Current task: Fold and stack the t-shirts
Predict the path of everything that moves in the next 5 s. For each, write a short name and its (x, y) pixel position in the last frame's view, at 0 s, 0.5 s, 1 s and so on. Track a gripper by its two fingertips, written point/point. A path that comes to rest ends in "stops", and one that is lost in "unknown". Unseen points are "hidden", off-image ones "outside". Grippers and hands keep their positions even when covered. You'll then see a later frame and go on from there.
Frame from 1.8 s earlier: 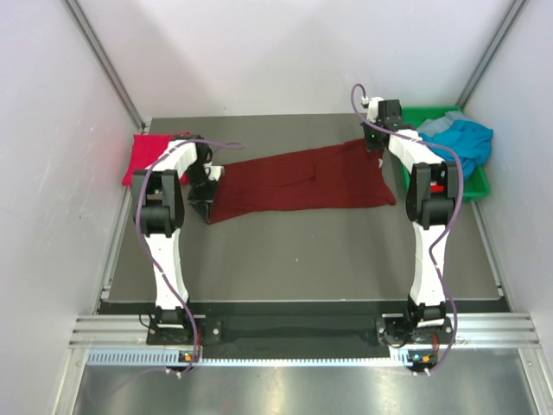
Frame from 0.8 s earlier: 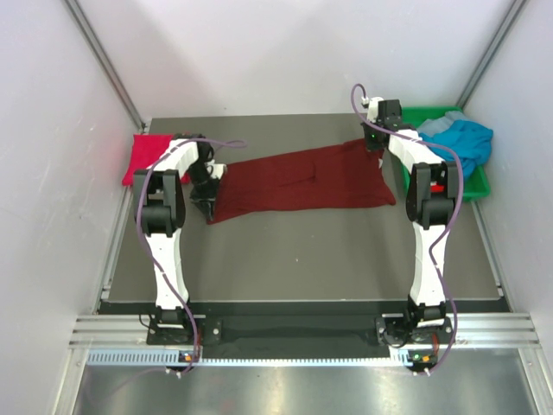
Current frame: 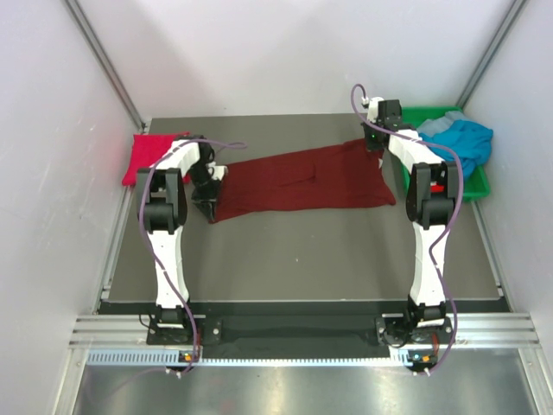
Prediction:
robot's left gripper: (213, 220)/(213, 220) (205, 219)/(205, 219) (206, 217)/(206, 217) (207, 217)/(207, 217) (208, 217)/(208, 217) (208, 217)/(208, 217) (208, 217)/(208, 217) (206, 217)/(206, 217) (201, 218)/(201, 218) (187, 205)/(194, 208) (192, 199)/(201, 202)
robot's right gripper: (368, 146)/(368, 146) (370, 145)/(371, 145) (394, 160)/(405, 160) (373, 195)/(381, 197) (378, 192)/(385, 194) (384, 194)/(390, 195) (386, 198)/(387, 198) (396, 199)/(396, 199) stops

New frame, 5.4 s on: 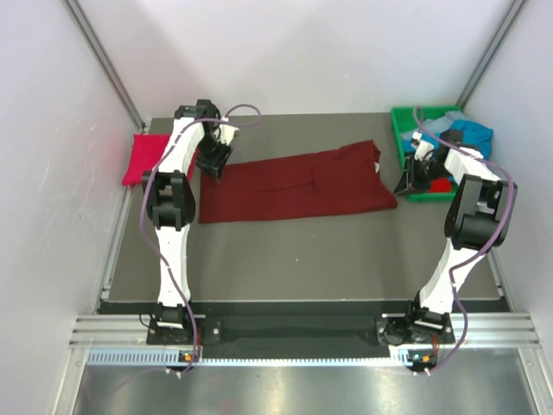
robot's left gripper: (212, 178)/(219, 181) (219, 189)/(226, 191) (219, 195)/(227, 197) (215, 209)/(222, 211) (217, 226)/(224, 229) (204, 177)/(213, 180) (204, 180)/(213, 183) (195, 174)/(205, 176) (197, 176)/(200, 177) (200, 182)/(200, 182) (205, 205)/(205, 205)
robot's right gripper: (394, 194)/(397, 194) (381, 160)/(387, 160) (356, 178)/(362, 178) (346, 160)/(355, 159) (339, 148)/(350, 148) (352, 140)/(366, 140) (377, 170)/(392, 170) (376, 174)/(391, 174) (378, 179)/(390, 179) (377, 174)/(377, 173) (375, 153)/(375, 153)

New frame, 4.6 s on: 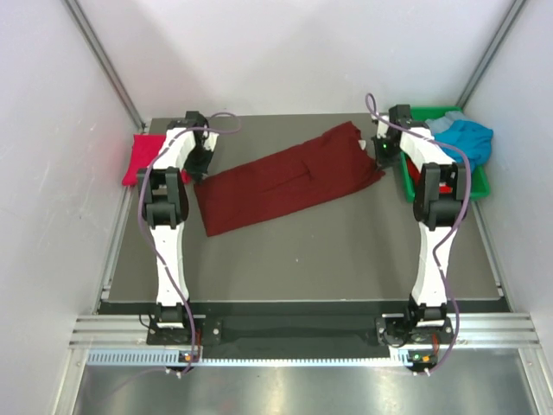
dark red t-shirt: (292, 180) (294, 184) (295, 190) (295, 196) stops
robot's left gripper: (200, 184)/(200, 184) (209, 210)/(209, 210) (229, 234)/(229, 234) (230, 248)/(230, 248) (226, 245)/(234, 252) (243, 200)/(253, 207) (271, 238)/(277, 242) (273, 259)/(278, 262) (279, 266)/(284, 270) (296, 276)/(301, 279) (303, 278)/(307, 281)
robot's right gripper: (377, 170)/(377, 170) (374, 150)/(374, 150) (363, 135)/(363, 135) (359, 134)/(359, 134) (353, 134)/(374, 129) (348, 126)/(372, 123) (333, 156)/(354, 154) (325, 153)/(344, 152) (323, 152)/(343, 152) (322, 149)/(341, 148) (322, 148)/(341, 148)

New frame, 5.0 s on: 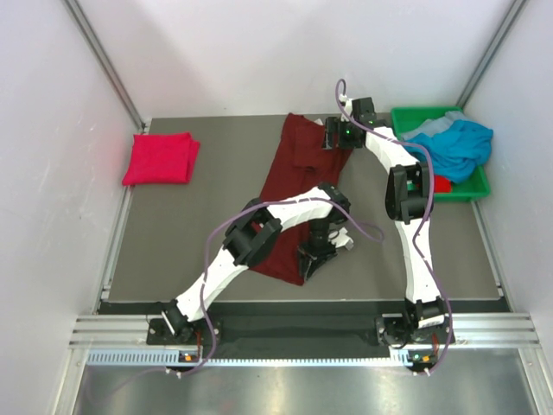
dark red t-shirt: (298, 198) (298, 198) (298, 198) (299, 198) (301, 199) (303, 200) (306, 201) stops
robot's left gripper: (303, 278)/(307, 281) (298, 263)/(301, 268) (285, 261)/(291, 266) (292, 267)/(298, 272) (301, 271)/(307, 276) (312, 273)/(319, 278) (318, 273)/(325, 278) (319, 273)/(327, 279) (334, 269)/(341, 276) (348, 251)/(353, 261) (299, 193)/(314, 210)
robot's right gripper: (322, 148)/(341, 148) (322, 148)/(341, 147) (322, 148)/(341, 147) (324, 148)/(343, 147) (323, 147)/(342, 147) (323, 147)/(342, 147) (322, 148)/(341, 147) (324, 145)/(344, 143) (328, 136)/(349, 132) (337, 122)/(360, 118) (378, 150)/(399, 156)

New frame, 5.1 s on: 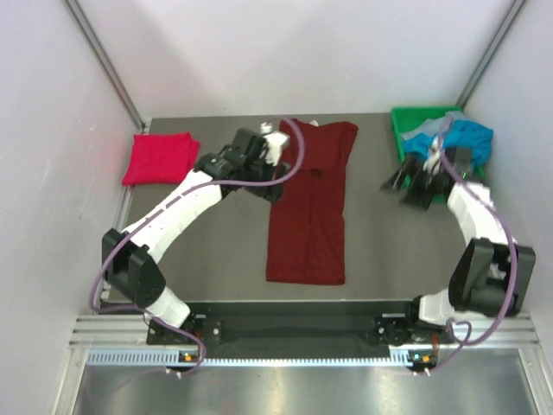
dark red t-shirt: (309, 202) (309, 202) (309, 202) (309, 202) (309, 202) (309, 202) (311, 196) (313, 178) (313, 169) stops
robot's left gripper: (264, 188)/(283, 198) (253, 246)/(270, 243) (255, 257)/(270, 251) (260, 264)/(271, 259) (267, 271)/(275, 266) (274, 271)/(274, 271) (278, 252)/(278, 252) (282, 212)/(282, 212) (284, 181)/(284, 181) (282, 168)/(284, 168) (279, 159)/(288, 157)
robot's right gripper: (381, 188)/(399, 201) (355, 248)/(371, 263) (342, 265)/(359, 277) (330, 261)/(346, 273) (330, 265)/(342, 273) (336, 272)/(338, 273) (342, 259)/(342, 259) (352, 221)/(352, 221) (350, 174)/(350, 174) (343, 166)/(345, 167) (337, 154)/(349, 157)

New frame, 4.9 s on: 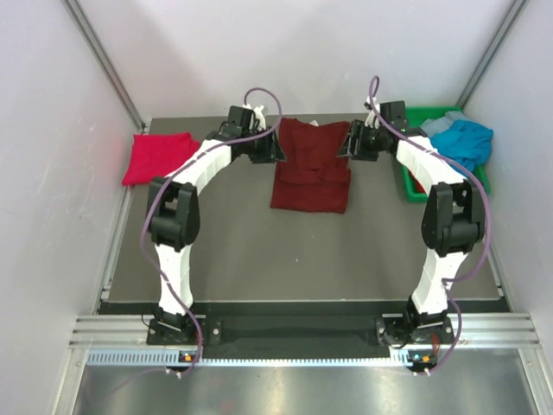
robot's left gripper: (276, 161)/(286, 160) (294, 189)/(302, 187) (295, 197)/(303, 194) (294, 197)/(302, 195) (293, 200)/(302, 198) (295, 203)/(304, 202) (288, 189)/(300, 188) (259, 190)/(274, 187) (262, 204)/(276, 199) (272, 206)/(281, 201) (278, 206)/(278, 206)
robot's right gripper: (339, 155)/(351, 158) (313, 167)/(325, 169) (305, 183)/(316, 186) (302, 193)/(314, 195) (306, 164)/(319, 166) (317, 133)/(331, 133) (322, 166)/(336, 167) (332, 209)/(346, 213) (337, 209)/(351, 214) (335, 206)/(344, 210) (341, 209)/(341, 209)

